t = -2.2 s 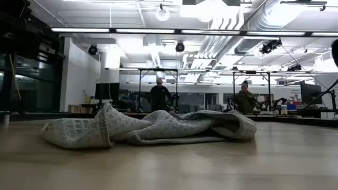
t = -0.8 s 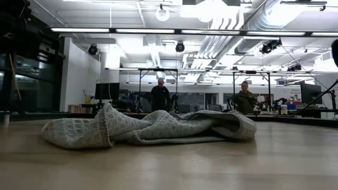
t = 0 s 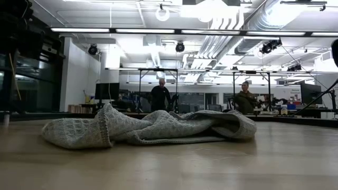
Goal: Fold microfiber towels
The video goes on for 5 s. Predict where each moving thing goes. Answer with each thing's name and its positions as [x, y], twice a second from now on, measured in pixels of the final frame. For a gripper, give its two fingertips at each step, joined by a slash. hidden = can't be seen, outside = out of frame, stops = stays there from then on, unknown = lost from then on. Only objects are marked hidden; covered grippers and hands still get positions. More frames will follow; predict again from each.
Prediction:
robot's left gripper: [37, 45]/[13, 35] [59, 36]/[43, 25] [71, 32]/[60, 22] [79, 36]/[70, 27] [89, 14]/[82, 5] [103, 24]/[94, 19] [109, 49]/[101, 45] [118, 61]/[109, 53] [109, 73]/[101, 65] [107, 78]/[99, 70] [104, 95]/[96, 88]
robot's right gripper: outside outside outside [274, 30]/[274, 30] [237, 36]/[237, 36] [198, 53]/[198, 53] [190, 62]/[190, 62] [205, 65]/[205, 65] [207, 80]/[207, 80] [200, 83]/[199, 83] [194, 84]/[191, 86]

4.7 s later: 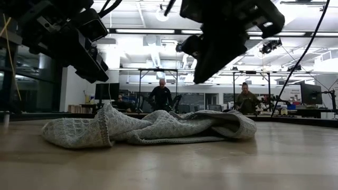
robot's left gripper: [106, 79]/[97, 71] [106, 101]/[98, 95] [105, 103]/[98, 98] [105, 103]/[98, 98] [104, 105]/[97, 99] [104, 105]/[96, 100] [109, 110]/[102, 110] [125, 116]/[119, 116] [127, 123]/[123, 124] [124, 125]/[119, 127] [119, 128]/[117, 128]
robot's right gripper: [199, 81]/[196, 82] [195, 96]/[192, 97] [186, 99]/[182, 99] [185, 113]/[182, 113] [193, 115]/[190, 114] [193, 115]/[191, 114] [194, 115]/[191, 114] [192, 114]/[190, 114] [194, 114]/[191, 114] stops

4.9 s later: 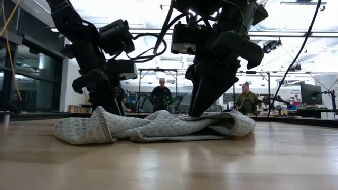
robot's left gripper: [120, 127]/[117, 127] [118, 128]/[117, 128] [119, 128]/[115, 128] [117, 130]/[112, 131] stops
robot's right gripper: [195, 115]/[192, 115] [195, 115]/[193, 115] [195, 115]/[193, 115] [197, 115]/[194, 115] [195, 116]/[193, 115] [193, 106]/[191, 105] [196, 108]/[194, 107] [197, 120]/[195, 119] [198, 121]/[198, 121] [197, 119]/[197, 119] [196, 118]/[193, 117]

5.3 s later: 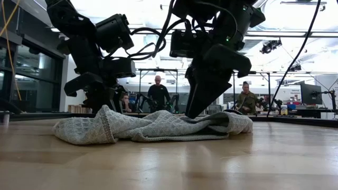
gray waffle-weave towel: [152, 128] [152, 128] [152, 128] [152, 127] [152, 126] [152, 125] [151, 122] [150, 115] [152, 107] [163, 99] [172, 92]
robot's left gripper: [116, 130]/[111, 132] [116, 130]/[111, 132] [116, 130]/[111, 132] [116, 130]/[111, 132] [115, 131]/[112, 132] [113, 128]/[113, 128] [123, 111]/[123, 111] [130, 81]/[130, 81] [132, 63]/[132, 63] [132, 56]/[132, 56] [140, 37]/[140, 37]
robot's right gripper: [191, 117]/[189, 115] [192, 122]/[189, 120] [190, 119]/[190, 119] [190, 107]/[190, 107] [191, 101]/[191, 101] [190, 100]/[190, 100] [200, 75]/[200, 75] [207, 59]/[207, 59] [212, 44]/[212, 44] [220, 31]/[220, 31] [222, 27]/[222, 27]

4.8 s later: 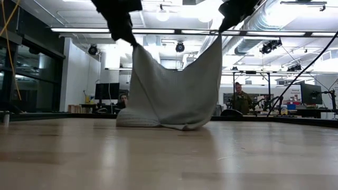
gray waffle-weave towel: [171, 94] [173, 89] [183, 81] [178, 74] [176, 73] [175, 72] [169, 73] [163, 78] [165, 97] [168, 116] [169, 127]
robot's left gripper: [137, 43]/[137, 43] [139, 33]/[139, 33] [135, 35]/[135, 35] [135, 17]/[135, 17] [130, 19]/[130, 19] [128, 22]/[128, 22] [117, 25]/[117, 25] [91, 24]/[91, 24] [80, 40]/[74, 35] [79, 72]/[72, 72] [86, 96]/[80, 97]
robot's right gripper: [221, 30]/[221, 30] [224, 27]/[224, 27] [230, 17]/[230, 17] [232, 9]/[232, 9] [233, 9]/[233, 9] [231, 13]/[231, 13] [233, 21]/[233, 21] [248, 14]/[248, 14] [260, 27]/[259, 30] [247, 46]/[248, 50] [229, 76]/[231, 79]

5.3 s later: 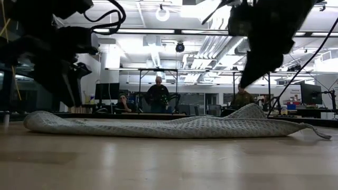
gray waffle-weave towel: [169, 127] [169, 127] [169, 127] [169, 127] [167, 127] [158, 125] [161, 127] [161, 127] [162, 125] [157, 123] [162, 128]
robot's left gripper: [79, 105]/[72, 105] [68, 110]/[61, 110] [48, 113]/[41, 110] [49, 126]/[42, 124] [52, 119]/[43, 114] [26, 115]/[8, 107] [45, 117]/[30, 111] [60, 120]/[48, 118] [80, 103]/[70, 99] [65, 87]/[51, 76] [78, 112]/[72, 111]
robot's right gripper: [243, 87]/[243, 90] [255, 96]/[255, 99] [257, 95]/[256, 98] [255, 90]/[254, 94] [256, 89]/[254, 93] [256, 88]/[254, 92] [258, 89]/[256, 93] [233, 104]/[231, 109] [236, 106]/[233, 110] stops

